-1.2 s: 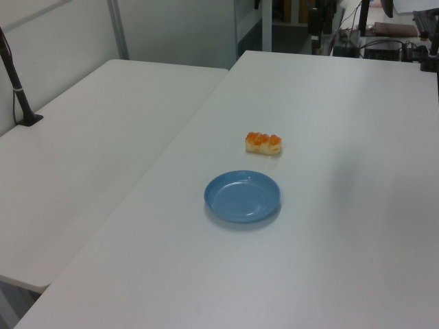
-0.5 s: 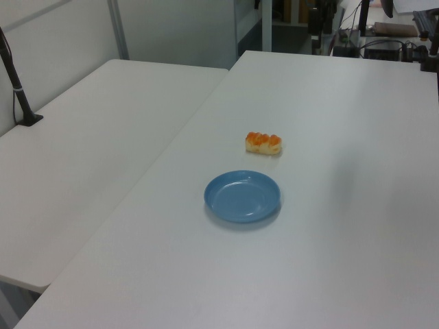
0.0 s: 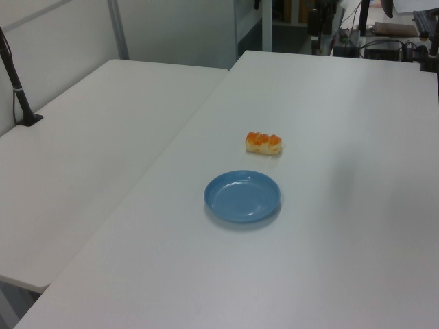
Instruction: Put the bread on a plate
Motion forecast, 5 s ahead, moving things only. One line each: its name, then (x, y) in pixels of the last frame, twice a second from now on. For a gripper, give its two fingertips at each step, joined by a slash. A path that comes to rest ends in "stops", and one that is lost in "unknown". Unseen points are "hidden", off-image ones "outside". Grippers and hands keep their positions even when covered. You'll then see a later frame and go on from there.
orange-topped bread roll: (263, 143) (263, 143) (263, 143) (263, 143) (263, 143) (263, 143) (263, 143) (262, 144) (260, 144) (250, 159) (239, 182)
gripper: (327, 34)/(316, 48) (317, 38)/(307, 52) (298, 59)/(288, 73) (288, 81)/(278, 95) (283, 99)/(274, 113) (277, 113)/(268, 128) (265, 136)/(257, 152) (265, 139)/(258, 153) (261, 143)/(256, 150) (252, 160)/(246, 169) (241, 180)/(233, 189)

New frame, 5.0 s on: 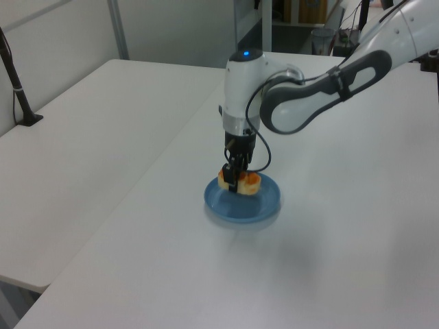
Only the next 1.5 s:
orange-topped bread roll: (239, 182) (237, 190) stops
gripper: (241, 179)/(234, 189) (241, 183)/(228, 199) (252, 138)/(240, 156) (308, 45)/(298, 60)

